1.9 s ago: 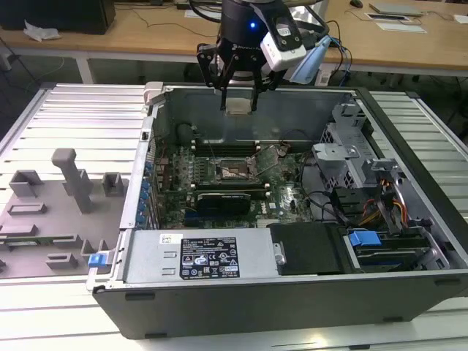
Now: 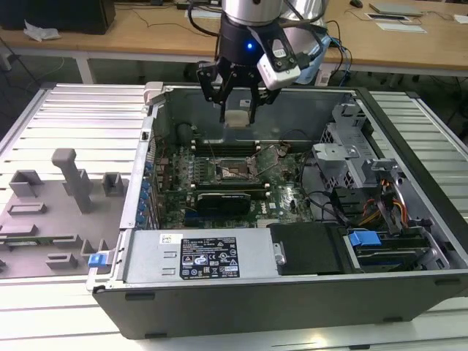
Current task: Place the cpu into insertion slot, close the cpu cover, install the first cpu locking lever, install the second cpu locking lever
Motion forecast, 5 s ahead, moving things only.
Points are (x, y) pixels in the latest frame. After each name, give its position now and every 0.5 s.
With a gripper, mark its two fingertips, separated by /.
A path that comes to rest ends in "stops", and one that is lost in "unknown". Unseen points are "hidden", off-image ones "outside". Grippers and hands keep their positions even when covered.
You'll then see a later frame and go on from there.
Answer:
square silver CPU: (237, 118) (237, 124) (236, 129) (236, 135) (236, 137) (236, 139) stops
gripper: (249, 121)/(225, 120) (249, 127)/(224, 126) (249, 132)/(225, 132) (248, 136)/(225, 136) (248, 140)/(224, 140) (248, 142)/(225, 140) (249, 143)/(226, 140) (249, 144)/(227, 140) (250, 145)/(227, 140) stops

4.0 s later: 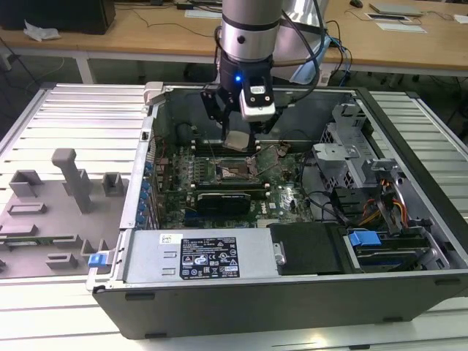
gripper: (250, 145)/(227, 140) (250, 147)/(229, 139) (250, 148)/(230, 139) (250, 150)/(231, 139) (250, 151)/(233, 140) (250, 152)/(234, 140) (250, 154)/(235, 140) (249, 155)/(236, 141) (249, 156)/(238, 141) (248, 158)/(240, 142) (247, 159)/(241, 143)

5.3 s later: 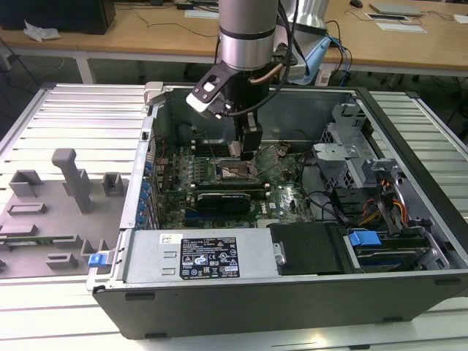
square silver CPU: (240, 149) (240, 151) (240, 154) (240, 156) (240, 158) (239, 160) (238, 162) (237, 164) (236, 166) stops
gripper: (246, 159)/(242, 144) (245, 162)/(243, 146) (245, 164)/(242, 148) (244, 167)/(242, 151) (243, 169)/(241, 153) (242, 170)/(241, 155) (240, 172)/(239, 157) (239, 173)/(238, 158) (238, 174)/(236, 159) stops

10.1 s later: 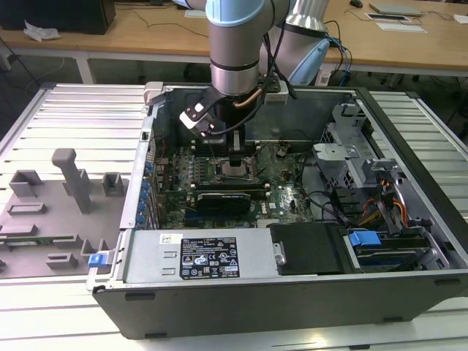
gripper: (236, 167)/(235, 161) (236, 164)/(236, 164) (236, 164)/(236, 164) (236, 161)/(236, 161) (236, 157)/(236, 156) (237, 151)/(237, 151) (237, 148)/(237, 147) (237, 147)/(237, 147) (237, 147)/(237, 147) (238, 147)/(238, 147) (245, 147)/(245, 147)

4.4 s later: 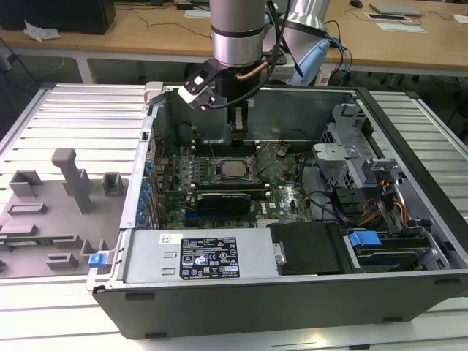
gripper: (237, 147)/(237, 147) (244, 147)/(244, 147) (250, 147)/(250, 147) (258, 147)/(258, 147) (263, 147)/(263, 147) (267, 147)/(267, 147) (272, 147)/(272, 147) (283, 147)/(282, 147) (284, 149)/(284, 149) (283, 153)/(283, 153) (283, 154)/(283, 154)

